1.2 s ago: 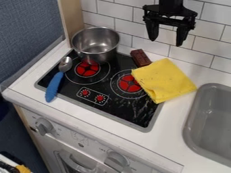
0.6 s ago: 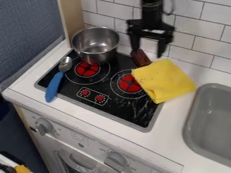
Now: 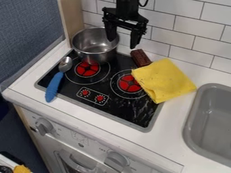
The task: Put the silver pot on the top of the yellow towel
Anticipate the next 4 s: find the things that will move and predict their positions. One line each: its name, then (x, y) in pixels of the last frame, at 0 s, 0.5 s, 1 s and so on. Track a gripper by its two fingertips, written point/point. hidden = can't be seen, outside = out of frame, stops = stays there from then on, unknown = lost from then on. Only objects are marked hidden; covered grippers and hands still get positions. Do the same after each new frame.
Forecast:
silver pot: (96, 45) (96, 45) (96, 45) (97, 47) (123, 42) (160, 51) (167, 68) (156, 69) (153, 68)
black robot gripper: (111, 41)/(132, 48) (106, 49)/(127, 56) (110, 52)/(120, 56) (114, 52)/(119, 55) (141, 46)/(145, 49) (177, 59)/(182, 62) (184, 77)/(188, 80) (174, 80)/(178, 83) (170, 82)/(176, 86)

